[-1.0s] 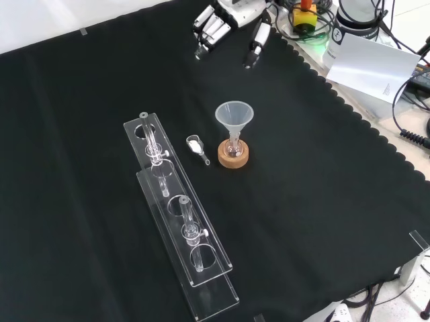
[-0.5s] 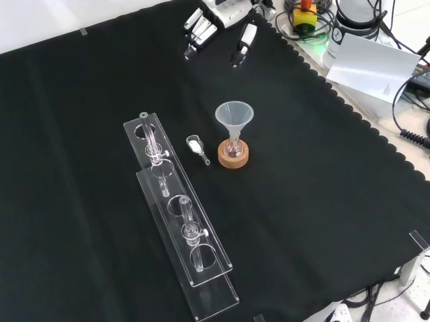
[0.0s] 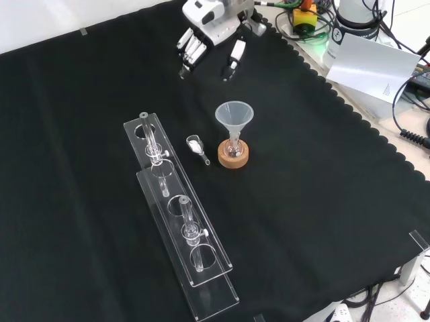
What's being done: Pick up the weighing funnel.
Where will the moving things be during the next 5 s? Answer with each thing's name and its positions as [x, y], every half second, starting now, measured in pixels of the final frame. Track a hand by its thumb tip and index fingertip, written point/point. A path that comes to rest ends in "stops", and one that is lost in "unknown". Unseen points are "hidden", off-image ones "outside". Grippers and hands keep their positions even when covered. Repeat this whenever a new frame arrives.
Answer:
five-fingered robot hand: [225, 79]/[182, 76] [220, 99]/[179, 99] [212, 113]/[173, 116] [213, 122]/[174, 125] [215, 130]/[178, 133] [216, 137]/[180, 140] [215, 140]/[181, 143] [214, 142]/[181, 146] [214, 142]/[183, 147] [213, 143]/[185, 148] [213, 143]/[187, 149]

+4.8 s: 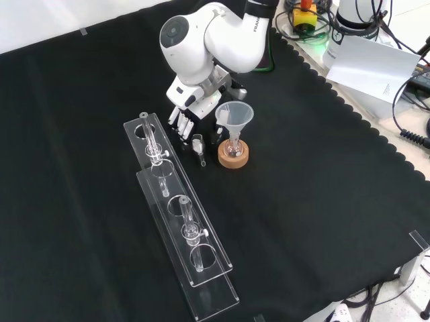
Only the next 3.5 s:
small glass weighing funnel with white powder: [199, 148] [200, 148] [200, 148] [203, 146] [198, 138] [194, 128] [192, 110] [190, 94]
five-fingered robot hand: [213, 143]/[186, 149] [214, 144]/[187, 150] [214, 146]/[188, 152] [213, 144]/[191, 149] [210, 136]/[187, 140] [206, 126]/[183, 130] [204, 109]/[179, 112] [203, 94]/[177, 97]

